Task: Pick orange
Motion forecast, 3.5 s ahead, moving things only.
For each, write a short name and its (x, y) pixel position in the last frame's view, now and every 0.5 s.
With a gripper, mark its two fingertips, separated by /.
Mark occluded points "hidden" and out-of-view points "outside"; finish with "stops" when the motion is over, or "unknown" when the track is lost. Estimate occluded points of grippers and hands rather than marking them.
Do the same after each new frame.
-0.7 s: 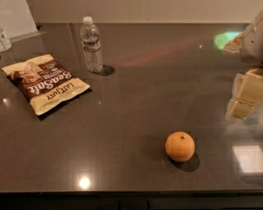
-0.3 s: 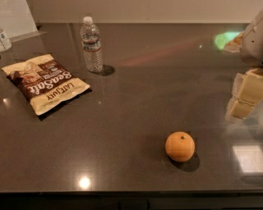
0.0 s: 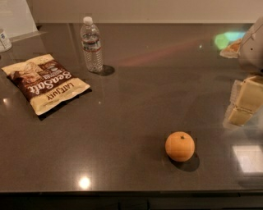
orange: (180, 146) (180, 146) (180, 146) (180, 146) (180, 146) (180, 140) (182, 121) (184, 108)
robot gripper: (220, 54)/(228, 127) (204, 73)/(211, 149) (190, 89)/(198, 165) (180, 102)/(189, 176) (174, 117)/(182, 172) (171, 125)/(177, 158) (172, 110)/(178, 139) (173, 100)/(179, 126)

